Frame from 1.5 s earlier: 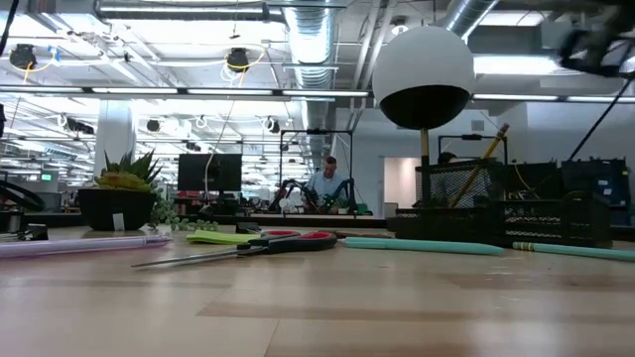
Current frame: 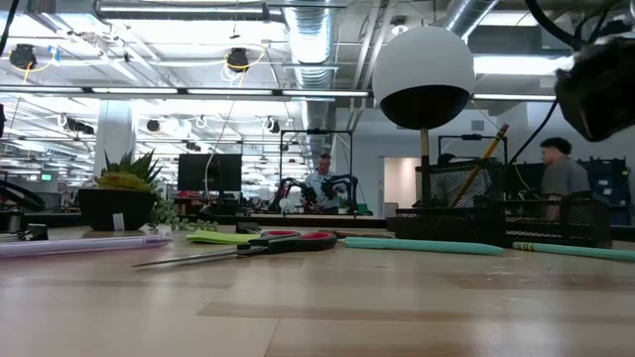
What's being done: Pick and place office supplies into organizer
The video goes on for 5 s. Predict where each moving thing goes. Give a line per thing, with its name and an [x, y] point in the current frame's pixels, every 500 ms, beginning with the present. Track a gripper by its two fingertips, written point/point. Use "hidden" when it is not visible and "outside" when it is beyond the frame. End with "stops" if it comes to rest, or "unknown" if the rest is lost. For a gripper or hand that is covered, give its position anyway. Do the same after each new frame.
robot's right gripper: outside outside outside outside outside outside outside [628, 194]/[629, 202] [579, 213]/[565, 212] [495, 216]/[484, 214] [488, 218]/[477, 218]

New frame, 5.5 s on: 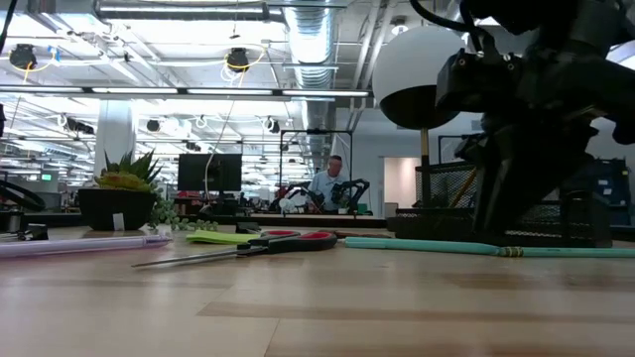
teal pencil: [571, 252] [573, 252] [575, 252] [575, 252] [575, 252] [575, 252] [575, 253] [514, 209] [438, 155] [426, 132] [450, 136]
robot's right gripper: [484, 229]/[474, 228] [507, 247]/[495, 244] [491, 270]/[483, 266] [525, 257]/[513, 254] [514, 254]/[503, 251] [507, 253]/[497, 250] [504, 258]/[498, 256] [491, 249]/[491, 249] [398, 107]/[398, 107] [432, 48]/[432, 48] [453, 40]/[453, 40]

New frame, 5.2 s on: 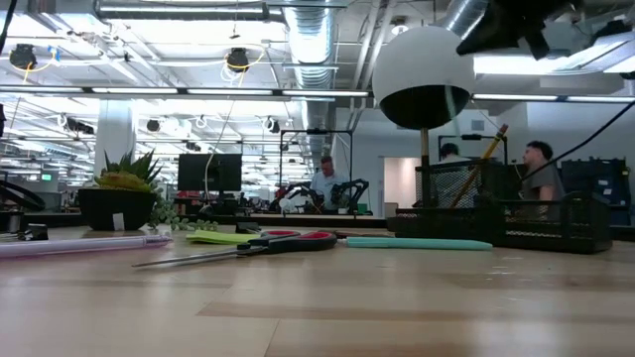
teal pencil: [458, 139] [447, 184] [447, 184] [447, 184] [447, 184] [447, 184] hidden hidden hidden hidden hidden
robot's left gripper: outside outside outside outside [262, 15]/[262, 15] [311, 58]/[310, 43] outside outside outside stops
robot's right gripper: [460, 50]/[460, 50] [443, 78]/[443, 78] outside outside outside outside [405, 161]/[405, 161] [410, 222]/[410, 222] [424, 222]/[424, 222] [427, 245]/[427, 245] [436, 254]/[436, 254]

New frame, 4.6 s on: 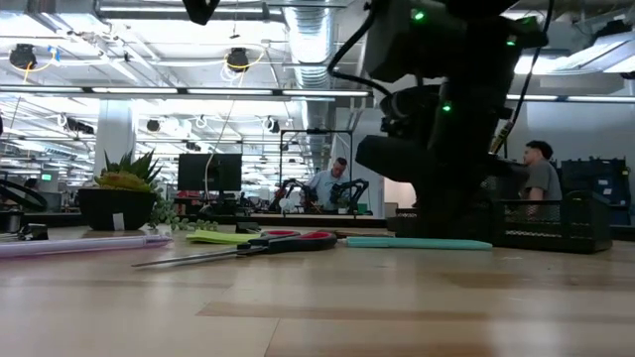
teal pen: [419, 244] [419, 244] [429, 251] [433, 254] [433, 254] [433, 254] [433, 254] [449, 256] [514, 264] stops
robot's left gripper: outside outside outside [292, 45]/[288, 29] [399, 162]/[395, 159] [348, 234]/[339, 234] [359, 229]/[349, 232] [370, 235]/[360, 237] [369, 250]/[361, 253] [387, 193]/[381, 195] [336, 219]/[330, 221]
robot's right gripper: [432, 247]/[432, 247] [436, 255]/[436, 255] [513, 231]/[513, 231] [427, 2]/[427, 2] outside outside outside outside outside outside outside

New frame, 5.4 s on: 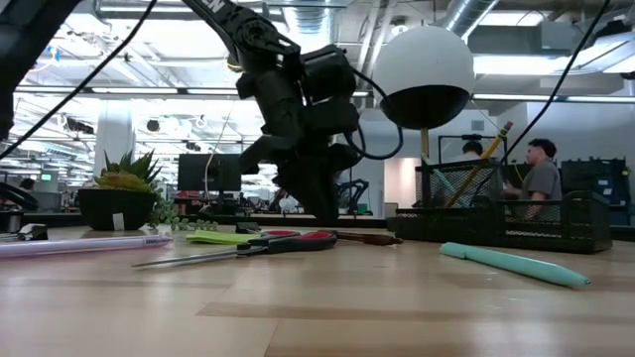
dark red pen: [362, 238] [368, 237] [362, 236] [436, 89] [439, 124] [435, 148] [449, 159] [460, 169] [469, 169] stops
robot's left gripper: [335, 219]/[327, 221] [333, 251]/[325, 253] [316, 236]/[315, 237] [410, 65]/[409, 66] [405, 122]/[403, 124] [409, 135]/[407, 136] [424, 152]/[422, 154] [444, 149]/[438, 156] [460, 142]/[454, 150] [452, 143]/[446, 151] [457, 141]/[451, 151]

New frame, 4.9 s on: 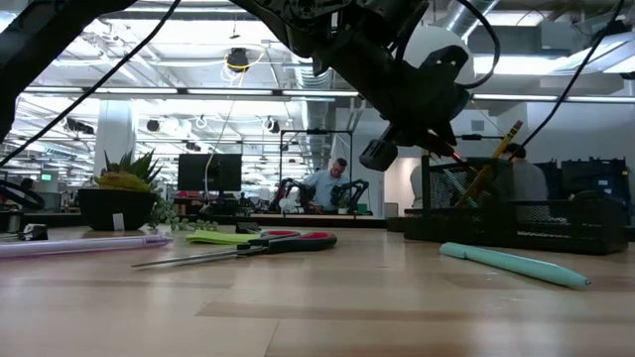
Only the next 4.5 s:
dark red pen: [471, 170] [464, 177] [458, 183] stops
robot's left gripper: [456, 143]/[450, 152] [461, 133]/[455, 144] [422, 66]/[419, 77] outside [231, 20]/[235, 12] [276, 155]/[279, 151] [273, 230]/[273, 229] [296, 225]/[297, 223] [303, 224]/[305, 222] [283, 250]/[285, 249]

